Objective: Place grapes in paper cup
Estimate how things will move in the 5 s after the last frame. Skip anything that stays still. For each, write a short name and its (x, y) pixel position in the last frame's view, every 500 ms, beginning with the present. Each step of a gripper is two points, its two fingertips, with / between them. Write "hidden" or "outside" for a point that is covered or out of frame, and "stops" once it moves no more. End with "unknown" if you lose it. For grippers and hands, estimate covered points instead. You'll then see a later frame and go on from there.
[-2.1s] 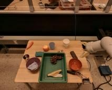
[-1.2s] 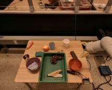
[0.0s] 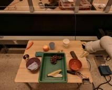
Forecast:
robot's right gripper: (81, 44)/(80, 56) (75, 44)/(76, 56) (72, 44)/(73, 57) (71, 44)/(72, 57) (67, 45)/(65, 57) (62, 47)/(57, 57) (63, 48)/(56, 58) (60, 56)/(52, 63) (55, 56)/(46, 63) (58, 54)/(50, 60) (62, 54)/(53, 59)

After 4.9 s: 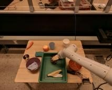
bunch of dark grapes: (56, 59) (56, 59) (56, 59) (56, 60) (56, 60) (56, 60) (56, 60) (56, 60) (56, 60) (55, 59) (55, 63)
robot's right gripper: (62, 53)/(53, 59) (59, 56)/(51, 61) (56, 55)/(49, 62) (53, 58)/(50, 61) (53, 60)/(52, 60) (52, 60)/(52, 60) (53, 60)/(52, 60) (53, 60)/(52, 60) (53, 59)/(52, 60) (53, 57)/(52, 57) (53, 53)/(52, 53)

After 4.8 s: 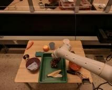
bunch of dark grapes: (55, 63) (55, 63) (55, 63) (55, 63) (55, 63) (55, 63) hidden (55, 60) (56, 54) (61, 50) (66, 47)
robot's right gripper: (53, 55)/(53, 56) (53, 51)/(50, 52) (58, 54)/(50, 57) (62, 58)/(52, 63) (60, 61)/(51, 65) (57, 63)/(49, 67) (55, 64)/(52, 66) (55, 62)/(54, 62) (55, 57)/(55, 57) (57, 51)/(57, 51) (66, 49)/(65, 49)

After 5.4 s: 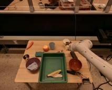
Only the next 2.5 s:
bunch of dark grapes: (69, 46) (69, 47) (69, 47) (68, 43) (67, 40) (66, 38)
robot's right gripper: (67, 48)/(67, 48) (67, 49)/(66, 49) (66, 49)/(66, 49) (67, 44)/(66, 43) (65, 40)/(64, 40) (64, 39)/(63, 39)

